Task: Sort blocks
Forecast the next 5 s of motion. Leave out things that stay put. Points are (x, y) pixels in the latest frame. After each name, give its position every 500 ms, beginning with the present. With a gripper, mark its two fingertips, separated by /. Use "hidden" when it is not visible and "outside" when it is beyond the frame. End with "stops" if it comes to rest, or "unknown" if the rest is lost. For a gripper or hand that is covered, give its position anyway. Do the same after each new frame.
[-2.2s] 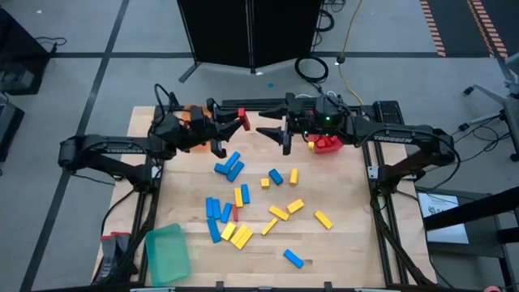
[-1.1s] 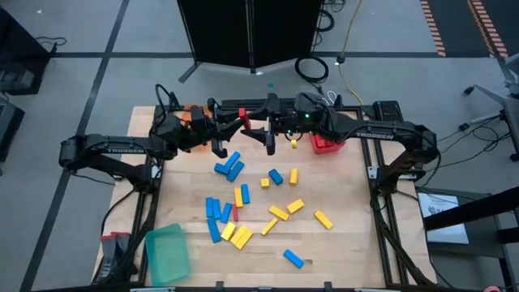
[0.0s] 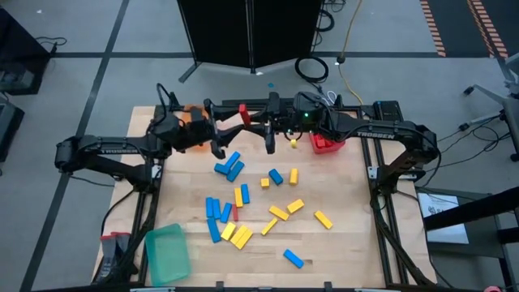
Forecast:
red block: (245, 114) (318, 87) (315, 122) (318, 127) (324, 131) stops
robot's left gripper: (241, 110)/(244, 125) (223, 106)/(230, 120) (221, 107)/(230, 120) (221, 107)/(230, 120) (230, 124)/(234, 141) (233, 177)/(227, 193) (227, 185)/(226, 199) (243, 201)/(235, 215) (239, 203)/(228, 214) (241, 206)/(229, 215) (241, 207)/(232, 212)
robot's right gripper: (244, 122)/(245, 118) (318, 99)/(321, 97) (323, 127)/(326, 125) (326, 136)/(330, 135) (314, 135)/(325, 131) (300, 120)/(307, 115) (304, 125)/(311, 120) (307, 130)/(312, 123) stops

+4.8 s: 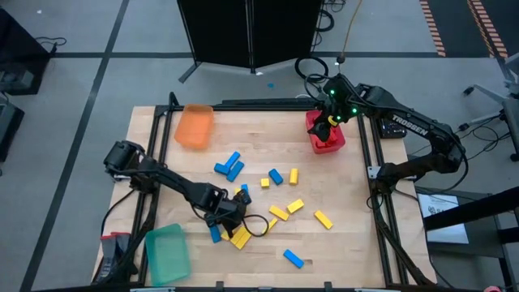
red block: hidden hidden hidden (269, 156) (276, 141) (279, 138) (280, 135) (286, 125) (301, 105) (313, 108) (318, 125)
robot's left gripper: (243, 207)/(231, 215) (238, 213)/(236, 214) (251, 193)/(250, 195) (267, 145)/(268, 149) (271, 143)/(273, 146) (278, 140)/(279, 144) (278, 136)/(279, 140) (279, 137)/(280, 140) (271, 132)/(277, 147) (243, 125)/(254, 137) (234, 133)/(245, 143)
robot's right gripper: (308, 132)/(313, 124) (308, 132)/(313, 124) (306, 131)/(311, 123) (292, 138)/(291, 129) (286, 140)/(281, 127) (284, 142)/(279, 128) (279, 140)/(275, 127) (274, 134)/(274, 132) (280, 121)/(280, 119) (330, 95)/(331, 94) (313, 126)/(313, 126)

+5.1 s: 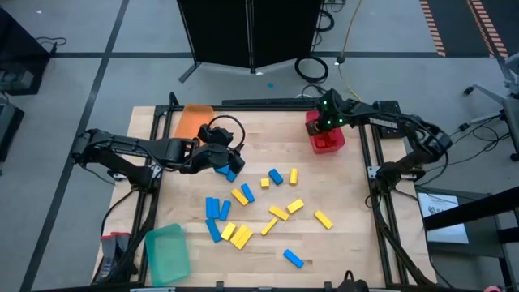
blue block: (222, 169) (222, 169) hidden hidden hidden (222, 169) (222, 169) (222, 169) (230, 155) (203, 187) hidden
robot's left gripper: (233, 134)/(244, 144) (233, 134)/(243, 144) (233, 146)/(240, 159) (213, 151)/(219, 163) (225, 149)/(227, 162) (226, 151)/(226, 164) (224, 163)/(223, 175) (219, 169)/(219, 175) (231, 154)/(233, 160) (202, 189)/(204, 196) (180, 227)/(184, 232)
robot's right gripper: (312, 129)/(313, 129) (310, 125)/(318, 123) (302, 126)/(303, 122) (319, 161)/(320, 154) (325, 158)/(326, 150) (326, 158)/(327, 150) (326, 158)/(327, 150) (326, 154)/(327, 146) (317, 147)/(318, 138) stops

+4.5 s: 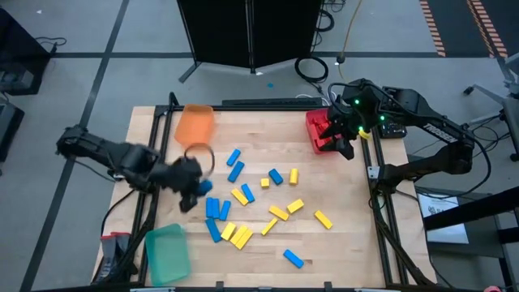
blue block: (203, 187) hidden hidden hidden hidden hidden (170, 251) stops
robot's left gripper: (202, 189)/(204, 196) (180, 227)/(184, 232) (161, 246)/(167, 250) (159, 241)/(164, 246) (161, 244)/(168, 252) (188, 222)/(196, 230) (218, 156)/(228, 162) (227, 142)/(236, 147) (230, 151)/(237, 157) (233, 159)/(236, 162) (232, 150)/(235, 154)

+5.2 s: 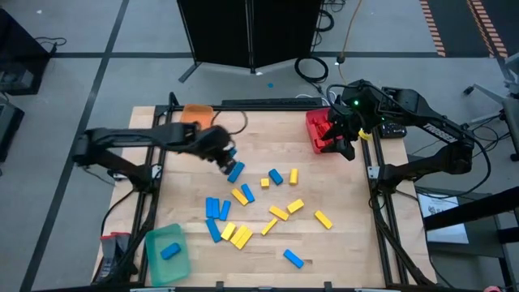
blue block: (230, 154) (205, 209) (181, 243) hidden hidden hidden hidden (171, 266) stops
robot's left gripper: (228, 156)/(231, 159) (202, 214)/(205, 218) (175, 243)/(179, 247) (162, 250)/(166, 254) (170, 257)/(173, 262) (167, 256)/(172, 267) (176, 243)/(182, 251) (215, 205)/(217, 217) (220, 217)/(214, 228) (220, 224)/(212, 233) (215, 223)/(208, 231)

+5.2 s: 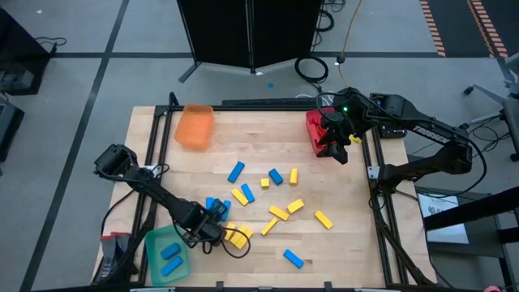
blue block: hidden hidden hidden hidden (199, 225) (166, 237) stops
robot's left gripper: (216, 221)/(208, 229) (218, 228)/(209, 235) (214, 230)/(208, 234) (217, 219)/(214, 225) (193, 226)/(195, 233) (154, 236)/(157, 243) (159, 237)/(162, 243) (160, 236)/(163, 243) (161, 240)/(165, 250) (176, 240)/(182, 249) (207, 183)/(216, 187)

